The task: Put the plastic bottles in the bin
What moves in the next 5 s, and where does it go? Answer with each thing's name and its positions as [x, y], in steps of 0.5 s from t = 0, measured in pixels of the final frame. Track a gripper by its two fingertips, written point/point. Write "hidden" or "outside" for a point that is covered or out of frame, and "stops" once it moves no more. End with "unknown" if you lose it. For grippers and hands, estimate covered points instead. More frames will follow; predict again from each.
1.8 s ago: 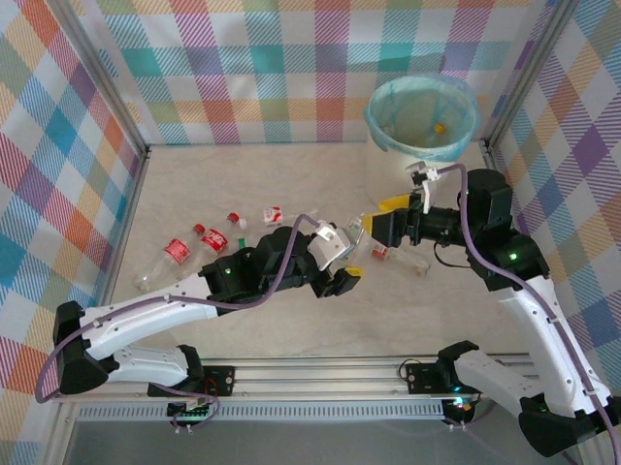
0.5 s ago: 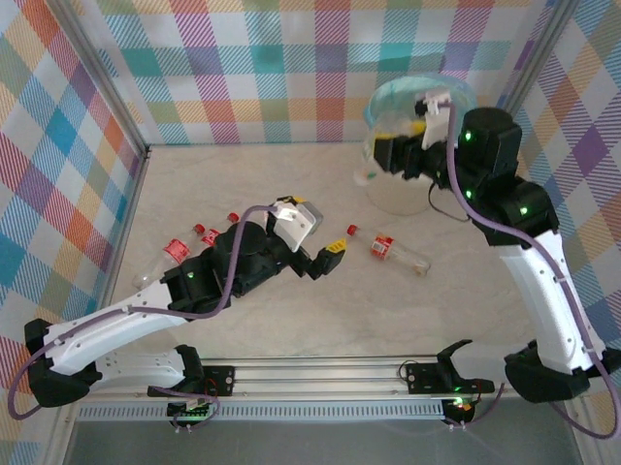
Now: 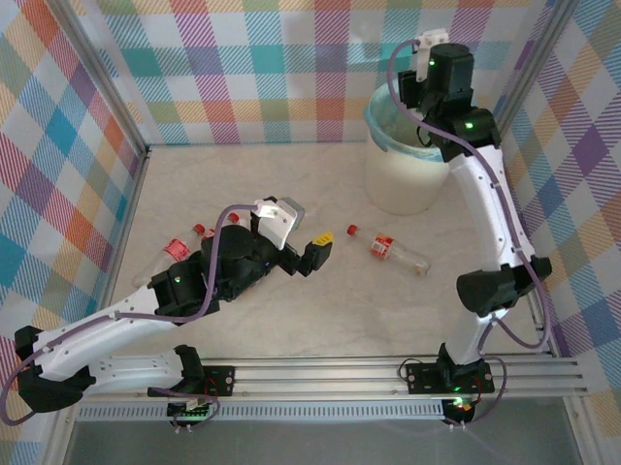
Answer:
brown-labelled bottle: [252, 273] [252, 273] [252, 273] [252, 273] [252, 273] [252, 273] [254, 274] [264, 273] [271, 260] [279, 241] [285, 222]
robot's left gripper: [292, 205]/[329, 232] [277, 211]/[315, 230] [271, 213]/[310, 230] [271, 212]/[309, 228] [250, 217]/[287, 224] [224, 262]/[258, 267] [236, 274]/[265, 281] [243, 286]/[268, 292] [250, 284]/[270, 289] [265, 246]/[281, 256] [275, 230]/[287, 243]
robot's right gripper: [409, 73]/[435, 68] [392, 100]/[415, 97] [384, 115]/[412, 112] [383, 114]/[411, 112] [348, 122]/[377, 115] [350, 188]/[375, 181] [347, 194]/[371, 187] [346, 198]/[371, 191] [349, 195]/[374, 188] [328, 195]/[344, 180] [306, 207]/[313, 196]

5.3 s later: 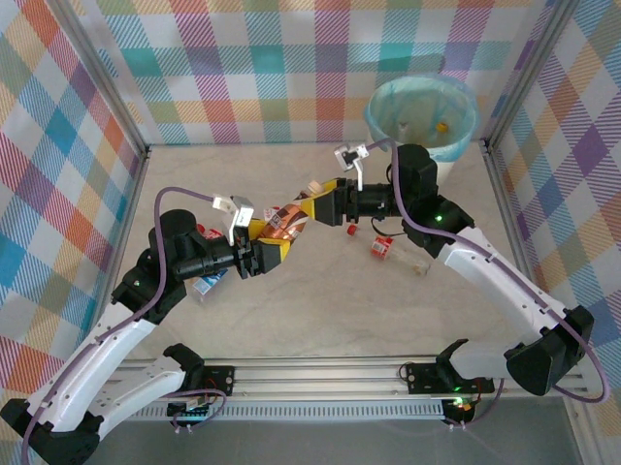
brown-labelled bottle: [287, 220] [291, 203] [294, 187] [369, 102] hidden [426, 142] [423, 142] stops
robot's left gripper: [278, 230]/[289, 243] [277, 227]/[290, 243] [254, 216]/[275, 237] [257, 204]/[280, 221] [267, 213]/[293, 222] [270, 215]/[296, 222] [270, 216]/[297, 222] [271, 218]/[298, 223] [277, 228]/[306, 229] [342, 254]/[373, 251] [380, 267]/[409, 252]
robot's right gripper: [303, 205]/[308, 196] [304, 200]/[306, 195] [317, 166]/[323, 160] [399, 81]/[414, 76] [430, 96]/[443, 92] [430, 113]/[443, 110] [425, 114]/[451, 109] [412, 121]/[436, 117] [384, 128]/[411, 122] [423, 175]/[458, 169] [444, 193]/[483, 188]

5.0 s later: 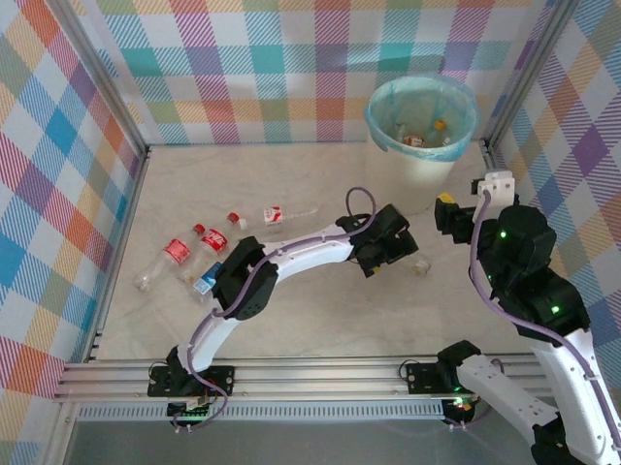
red-capped cola bottle: [391, 250] [389, 251] [376, 246] [357, 231] [344, 213] [331, 195] [338, 203] [341, 203] [369, 140] hidden hidden
robot's left gripper: [380, 267]/[409, 252] [387, 269]/[410, 253] [377, 269]/[392, 262] [349, 227]/[367, 227] [325, 207]/[342, 221] [323, 208]/[338, 222] [329, 218]/[342, 234] [329, 220]/[342, 237] [299, 194]/[332, 222] [253, 192]/[292, 217] [237, 202]/[277, 226]
robot's right gripper: [444, 193]/[484, 189] [435, 202]/[471, 197] [432, 204]/[467, 199] [389, 188]/[416, 178] [345, 172]/[359, 162] [345, 168]/[360, 154] [347, 163]/[359, 150] [348, 161]/[353, 155] [372, 107]/[382, 101] [400, 28]/[413, 22] [377, 55]/[388, 51]

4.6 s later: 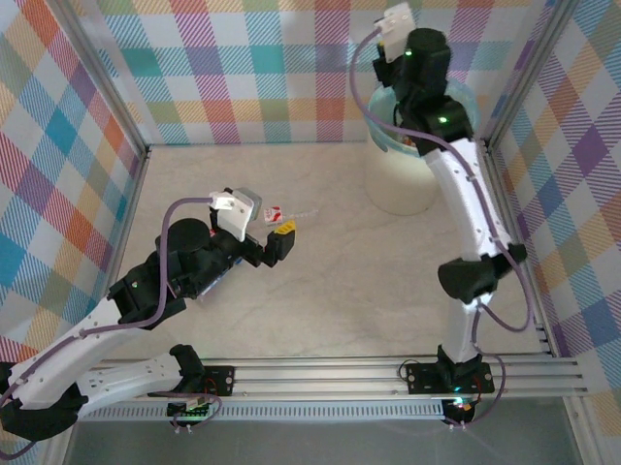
robot's left gripper: [252, 196]/[291, 220] [233, 202]/[273, 225] [231, 203]/[272, 224] [218, 213]/[260, 228] [212, 218]/[255, 229] [209, 218]/[252, 227] [211, 218]/[254, 227] [214, 218]/[257, 227] [226, 217]/[268, 227] stops
robot's right gripper: [390, 39]/[403, 34] [377, 55]/[388, 51] [391, 68]/[401, 67] [407, 70]/[418, 70] [407, 73]/[418, 74] [388, 82]/[398, 80] [398, 87]/[408, 86] [422, 96]/[433, 95] [428, 113]/[439, 112] [426, 123]/[436, 125] [416, 124]/[441, 130]

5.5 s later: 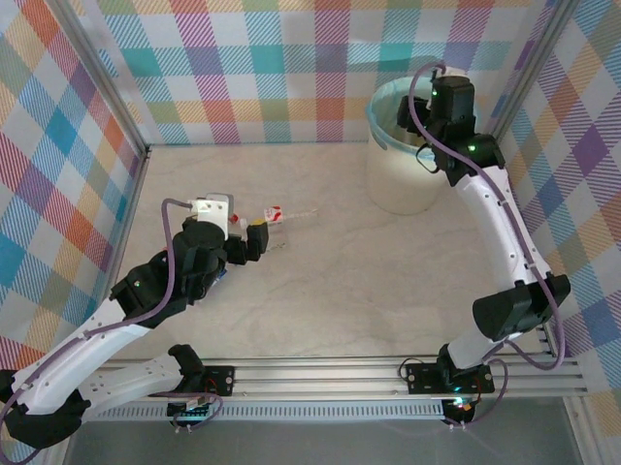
blue-capped water bottle: [213, 277] [213, 277] [213, 277] [218, 280] [228, 284] [232, 262] [241, 225] [259, 226] [276, 216] [310, 181] [344, 145]
robot's left gripper: [215, 216]/[258, 221] [215, 233]/[253, 229] [197, 266]/[233, 262] [202, 279]/[235, 276] [214, 294]/[242, 289] [221, 279]/[241, 275] [237, 227]/[252, 233] [260, 231]/[269, 242] [261, 236]/[270, 248] [264, 239]/[272, 251] [245, 221]/[266, 243]
robot's right gripper: [409, 104]/[436, 110] [343, 134]/[366, 131] [322, 196]/[343, 191] [321, 192]/[343, 186] [321, 194]/[343, 186] [322, 192]/[344, 185] [287, 187]/[300, 178] [262, 210]/[269, 196] [263, 211]/[269, 199] [265, 208]/[268, 202] [295, 164]/[301, 158]

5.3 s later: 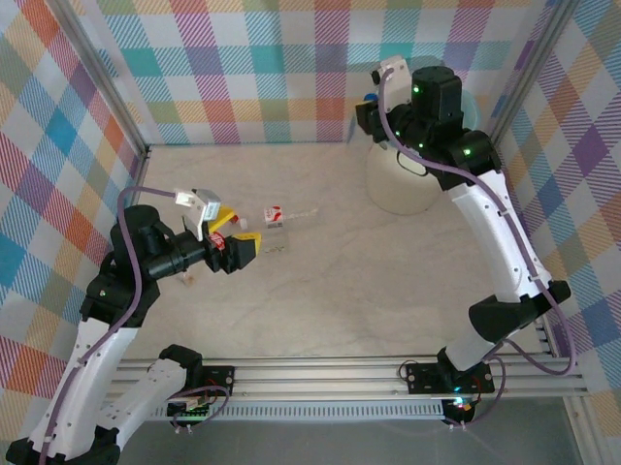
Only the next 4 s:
blue-capped water bottle: [364, 124] hidden hidden hidden hidden hidden hidden [394, 135] [394, 135]
robot's left gripper: [236, 212]/[261, 234] [237, 215]/[263, 234] [232, 212]/[262, 229] [227, 212]/[259, 229] [226, 212]/[258, 228] [217, 216]/[252, 220] [192, 249]/[226, 242] [193, 259]/[225, 256] [184, 261]/[215, 259]
robot's right gripper: [359, 106]/[370, 101] [382, 69]/[392, 63] [387, 69]/[397, 65] [383, 73]/[404, 62] [374, 80]/[397, 68] [337, 93]/[363, 78] [297, 170]/[318, 154] [305, 202]/[324, 189] [308, 206]/[328, 192]

